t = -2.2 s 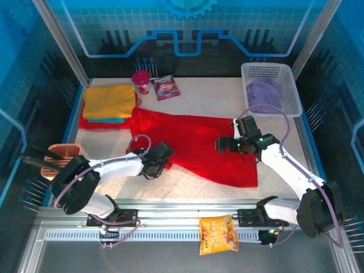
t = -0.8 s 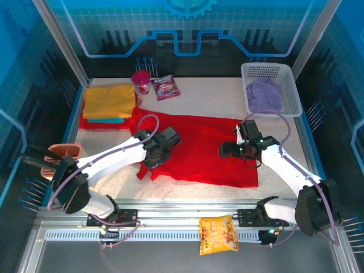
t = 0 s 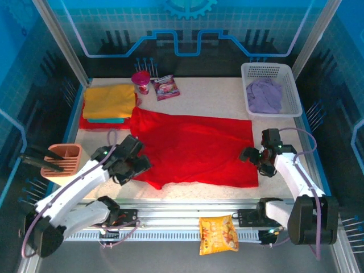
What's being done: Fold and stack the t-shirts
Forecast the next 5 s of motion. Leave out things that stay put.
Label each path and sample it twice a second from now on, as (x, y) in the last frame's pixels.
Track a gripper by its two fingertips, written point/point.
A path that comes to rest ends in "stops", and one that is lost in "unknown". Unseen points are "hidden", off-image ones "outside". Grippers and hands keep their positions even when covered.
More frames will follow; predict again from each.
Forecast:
robot's left gripper: (130, 178)/(147, 168) (133, 186)/(143, 173) (132, 186)/(138, 178) (135, 181)/(136, 180) (135, 170)/(136, 170) (143, 148)/(145, 146) (139, 146)/(149, 139) (139, 177)/(146, 172) (141, 179)/(147, 174) (141, 178)/(146, 174) (145, 169)/(150, 165)
robot's right gripper: (243, 159)/(261, 170) (243, 167)/(260, 179) (244, 174)/(257, 184) (252, 181)/(253, 182) (248, 176)/(248, 177) (251, 162)/(251, 162) (250, 161)/(250, 161) (248, 159)/(249, 159) stops

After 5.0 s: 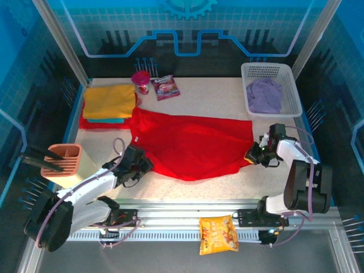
robot's left gripper: (145, 169)/(150, 165) (148, 167)/(154, 162) (151, 166)/(151, 166) (150, 154)/(150, 154) (157, 146)/(170, 141) (142, 146)/(153, 141) (143, 147)/(149, 141) (145, 147)/(150, 142) (145, 147)/(150, 143) (147, 145)/(149, 143) (144, 143)/(144, 142)

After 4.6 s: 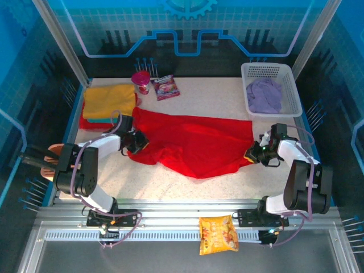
red t-shirt: (191, 143) (190, 143) (188, 144) (186, 146) (185, 144) (185, 138) stops
robot's left gripper: (147, 144)/(148, 143) (140, 137)/(140, 136) (124, 145)/(124, 145) (114, 148)/(114, 148) (126, 125)/(126, 125) (132, 103)/(133, 103) (133, 99)/(133, 99) (127, 103)/(140, 100) (130, 130)/(143, 127) (135, 143)/(146, 140) (137, 143)/(147, 140)
robot's right gripper: (245, 157)/(245, 157) (246, 156)/(246, 156) (250, 160)/(250, 160) (251, 168)/(252, 169) (247, 163)/(247, 163) (247, 149)/(247, 149) (247, 143)/(247, 144) (242, 131)/(253, 145) (235, 133)/(250, 143) (241, 146)/(251, 151) (244, 148)/(246, 149)

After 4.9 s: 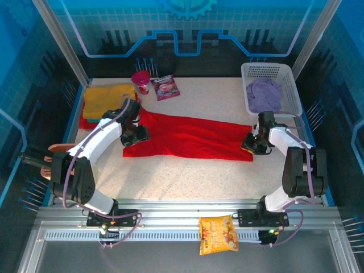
red t-shirt: (185, 136) (185, 136) (185, 136) (185, 136) (186, 136) (186, 137) (186, 137) (186, 137) (191, 138) (198, 139) (204, 141)
robot's left gripper: (136, 143)/(146, 139) (137, 145)/(147, 142) (135, 154)/(145, 151) (130, 164)/(140, 156) (131, 165)/(138, 156) (132, 162)/(137, 154) (134, 150)/(139, 143) (135, 150)/(135, 150) (144, 139)/(144, 139) (159, 119)/(160, 118) (160, 110)/(164, 108)
robot's right gripper: (243, 148)/(248, 150) (246, 131)/(252, 136) (241, 144)/(254, 154) (242, 155)/(250, 161) (242, 156)/(252, 163) (243, 154)/(255, 161) (242, 157)/(253, 163) (247, 160)/(248, 161) (248, 164)/(249, 165) (239, 179)/(239, 179) (229, 184)/(241, 189)

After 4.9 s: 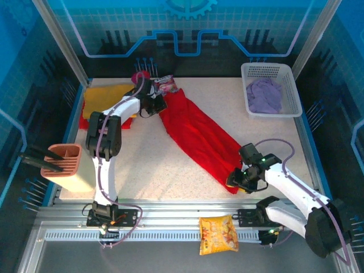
red t-shirt: (205, 141) (203, 140) (202, 140) (202, 140) (202, 140) (204, 141) (221, 142) (226, 143) (226, 143) (220, 143) (212, 144)
white plastic basket: (271, 90) (271, 90) (271, 90) (271, 90) (271, 90) (271, 90) (275, 90) stops
purple t-shirt: (264, 96) (264, 96) (264, 96) (264, 96) (264, 96) (264, 96) (270, 96) stops
robot's left gripper: (165, 108)/(165, 108) (146, 119)/(152, 114) (145, 136)/(153, 129) (173, 152)/(181, 147) (171, 156)/(179, 150) (170, 159)/(178, 154) (176, 159)/(184, 154) (198, 174)/(206, 171) (219, 189)/(225, 186) (225, 188)/(229, 186) (212, 182)/(212, 182)
robot's right gripper: (230, 185)/(239, 189) (225, 165)/(243, 169) (203, 130)/(217, 129) (207, 116)/(218, 115) (204, 118)/(210, 117) (203, 121)/(203, 121) (231, 122)/(232, 122) (220, 116)/(235, 124) (227, 109)/(246, 115) (233, 116)/(251, 123) (235, 119)/(253, 126)

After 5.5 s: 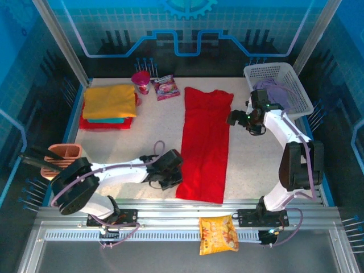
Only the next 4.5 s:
robot's left gripper: (180, 182)/(180, 182) (167, 171)/(180, 164) (188, 126)/(197, 121) (201, 114)/(207, 111) (201, 116)/(207, 113) (203, 113)/(208, 111) (207, 113)/(207, 112) (211, 118)/(212, 118) (217, 119)/(218, 119) (223, 123)/(229, 125)
robot's right gripper: (230, 123)/(247, 130) (223, 120)/(236, 125) (227, 118)/(236, 122) (227, 115)/(241, 122) (227, 118)/(241, 125) (228, 120)/(242, 127) (230, 121)/(243, 127) (232, 120)/(245, 127) (234, 120)/(247, 128) (237, 122)/(249, 130)

